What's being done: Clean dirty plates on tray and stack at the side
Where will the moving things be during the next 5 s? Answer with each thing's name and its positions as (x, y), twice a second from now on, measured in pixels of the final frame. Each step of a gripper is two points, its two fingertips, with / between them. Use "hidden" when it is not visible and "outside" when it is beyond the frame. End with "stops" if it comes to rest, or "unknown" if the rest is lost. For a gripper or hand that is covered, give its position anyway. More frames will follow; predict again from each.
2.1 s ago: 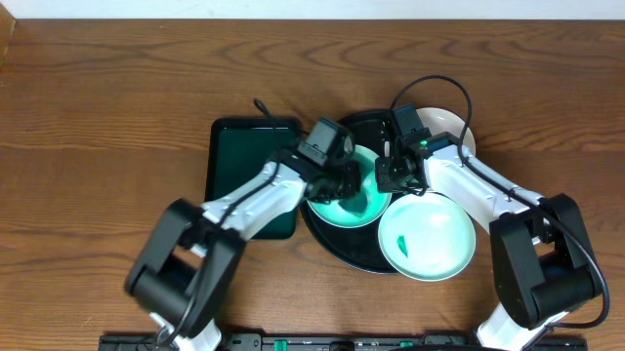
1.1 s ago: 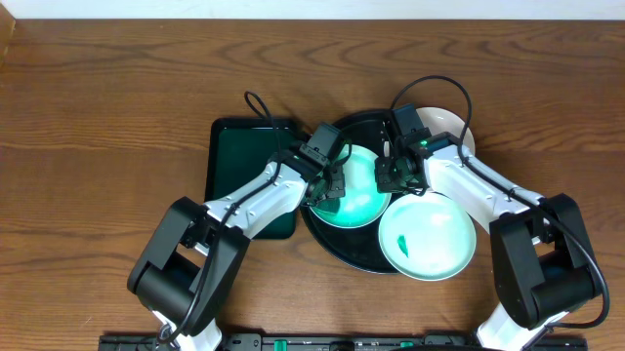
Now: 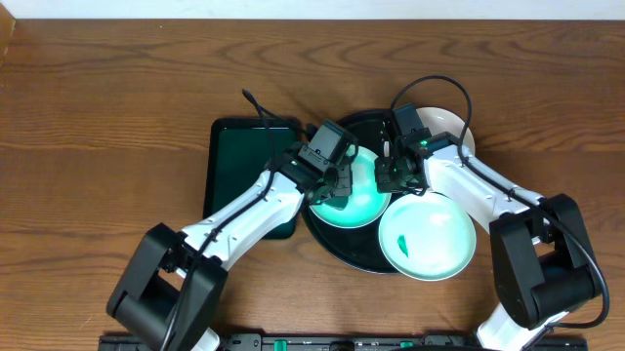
green sponge: (338, 188) (335, 196) (335, 183) (248, 191) (241, 205) stops
robot's left gripper: (335, 179)/(338, 179) (331, 189)/(334, 189) (333, 172)/(336, 171) (243, 182)/(246, 181) (236, 199)/(240, 198) (212, 187)/(236, 179) (161, 178)/(194, 157) stops

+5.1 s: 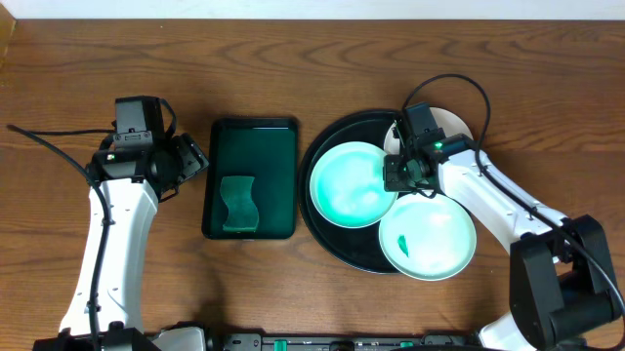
mint green plate: (353, 184) (355, 183) (353, 180) (349, 178) (336, 174) (306, 153) (286, 137) (275, 126) (271, 122) (263, 125) (255, 117)
robot's right gripper: (396, 178)/(396, 178) (397, 177)/(397, 177) (396, 174)/(396, 174) (395, 173)/(395, 173) (375, 162)/(375, 162) (349, 147)/(349, 147) (330, 129)/(330, 129) (317, 115)/(317, 115) (310, 101)/(310, 101) (288, 102)/(288, 102) (270, 95)/(270, 95)

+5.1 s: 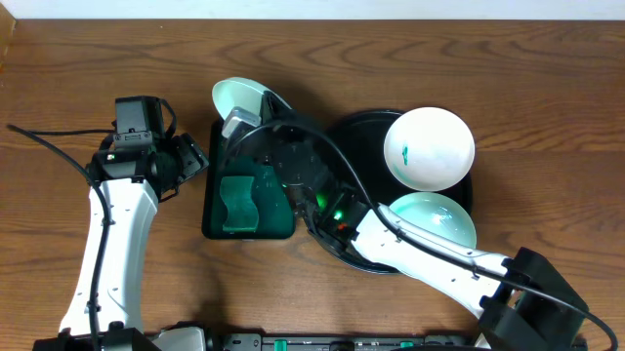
mint green plate: (254, 115) (248, 119) (249, 119) (249, 119) (252, 118) (277, 121) (341, 127) (399, 131) (394, 137) stops
robot's right gripper: (269, 95)/(269, 95) (257, 102)/(257, 102) (257, 102)/(257, 102) (257, 102)/(257, 102) (262, 101)/(262, 101) (310, 106)/(310, 106) (398, 93)/(398, 93) (538, 119)/(538, 119) (475, 127)/(492, 135) (420, 119)/(446, 118) (432, 123)/(446, 122)

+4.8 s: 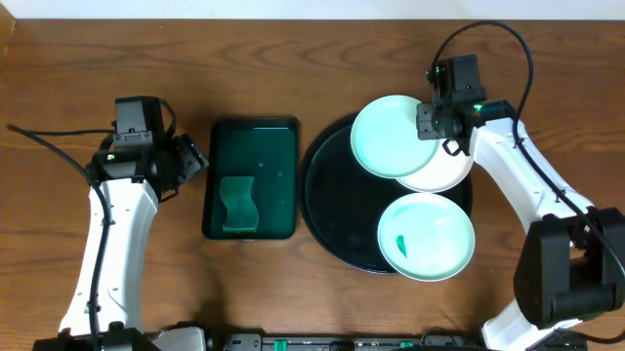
mint green plate: (394, 137) (393, 136) (391, 136) (430, 106) (519, 100) (561, 142) (562, 168) (532, 173) stops
robot's right gripper: (427, 119)/(444, 117) (437, 128)/(445, 127) (437, 128)/(437, 128) (470, 103)/(470, 103) (572, 115)/(572, 115) outside (597, 207)/(597, 207) (559, 196)/(570, 206) (541, 158)/(565, 175) (478, 138)/(504, 142) (470, 158)/(471, 158)

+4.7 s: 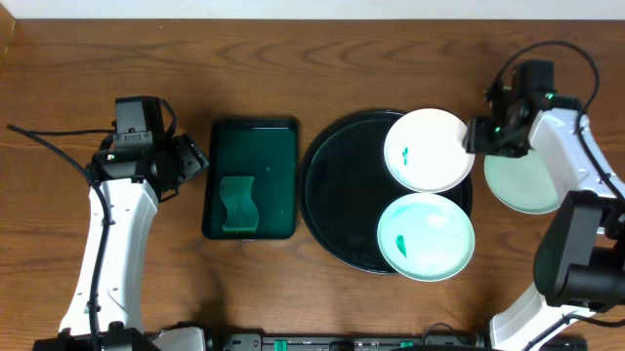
white plate: (430, 150) (426, 149) (403, 156) (380, 162) (357, 169) stops
robot's left gripper: (159, 179)/(193, 157) (160, 179)/(193, 157) (160, 179)/(193, 157) (159, 179)/(193, 157) (159, 179)/(193, 157) (159, 179)/(193, 157) (159, 179)/(193, 157) (160, 179)/(193, 157) (179, 211)/(213, 190) (205, 201)/(226, 193) (225, 204)/(244, 199)
robot's right gripper: (463, 145)/(489, 148) (463, 149)/(463, 149) (423, 144)/(423, 144) (397, 164)/(397, 164) (390, 156)/(409, 154) (396, 159)/(396, 159) stops

